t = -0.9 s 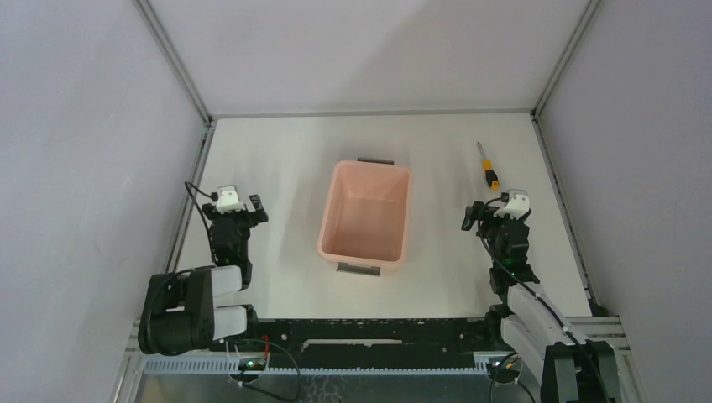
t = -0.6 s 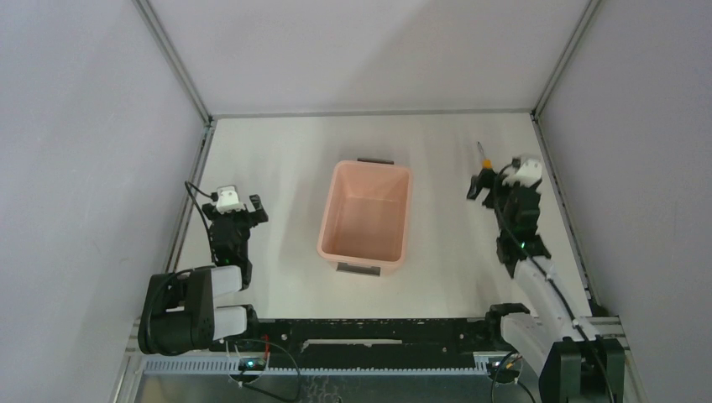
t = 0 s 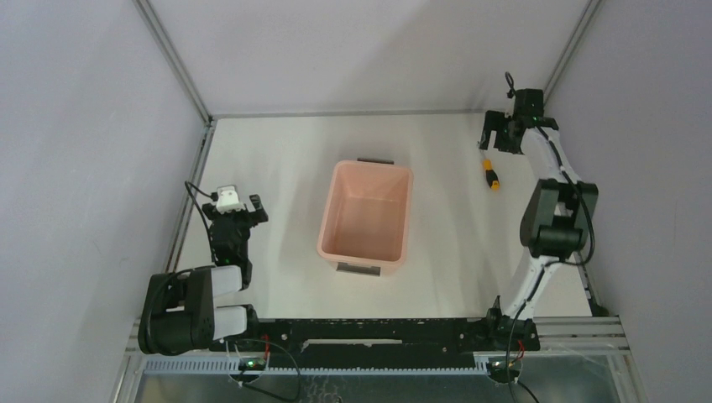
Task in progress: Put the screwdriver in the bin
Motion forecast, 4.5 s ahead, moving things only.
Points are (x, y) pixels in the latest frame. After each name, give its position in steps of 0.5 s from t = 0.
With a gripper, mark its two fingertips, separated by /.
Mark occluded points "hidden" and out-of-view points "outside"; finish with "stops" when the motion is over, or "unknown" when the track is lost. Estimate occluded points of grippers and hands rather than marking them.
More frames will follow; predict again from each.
yellow and black screwdriver: (487, 166) (487, 166) (503, 151) (458, 150) (389, 177) (370, 209) (368, 225) stops
right gripper: (483, 148)/(521, 153) (483, 173)/(497, 175) (497, 161)/(508, 163) (450, 162)/(462, 163) (383, 192)/(395, 193) (363, 224)/(375, 225) (360, 239)/(374, 241) (337, 213)/(378, 220) (367, 174)/(420, 183) (414, 145)/(468, 154)

